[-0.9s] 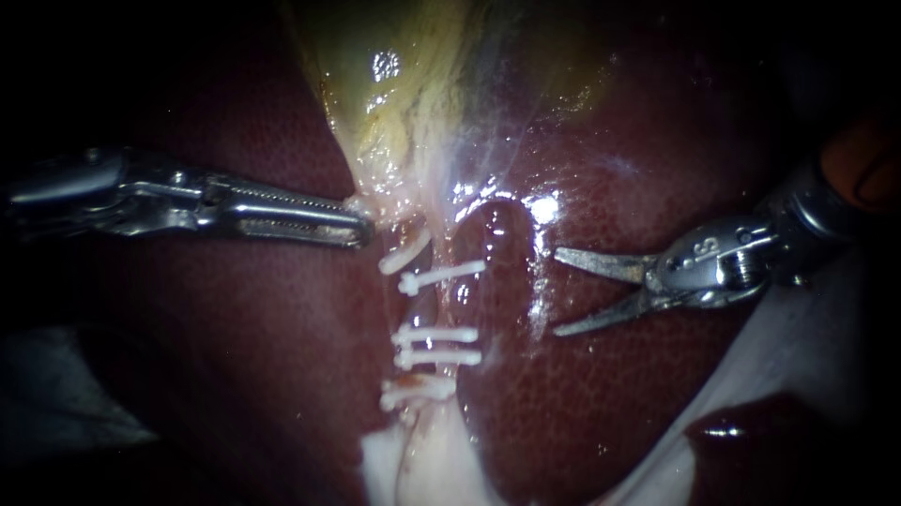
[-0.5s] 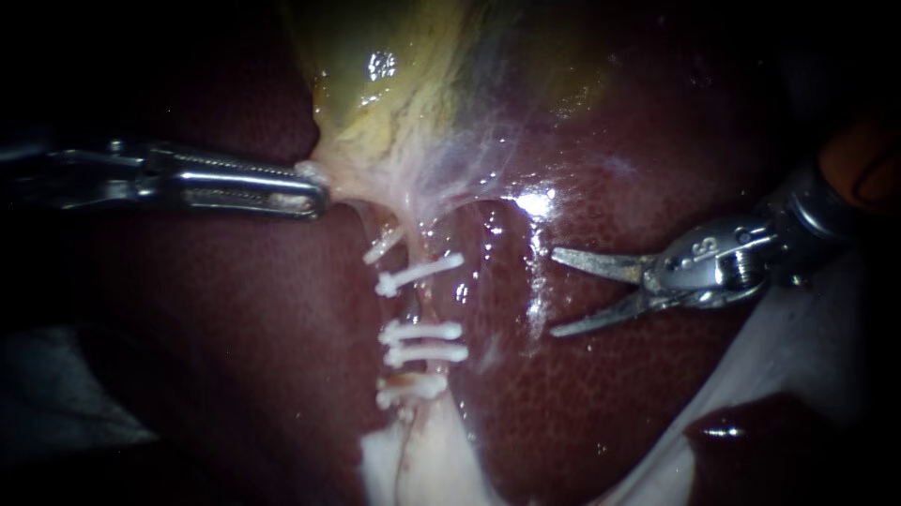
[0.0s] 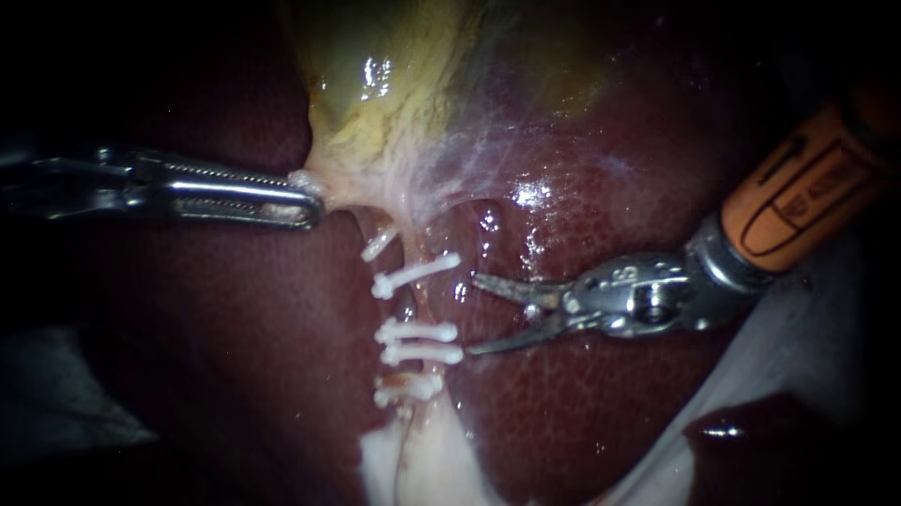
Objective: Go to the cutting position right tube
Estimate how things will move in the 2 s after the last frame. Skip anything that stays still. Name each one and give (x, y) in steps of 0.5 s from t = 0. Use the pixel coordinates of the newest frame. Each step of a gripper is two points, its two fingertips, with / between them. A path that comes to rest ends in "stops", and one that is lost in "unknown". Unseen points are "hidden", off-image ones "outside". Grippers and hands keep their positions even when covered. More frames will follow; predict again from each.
right gripper: (472, 278)/(465, 353) (443, 287)/(428, 346) (409, 296)/(394, 344) (357, 302)/(367, 356) (325, 297)/(335, 350)

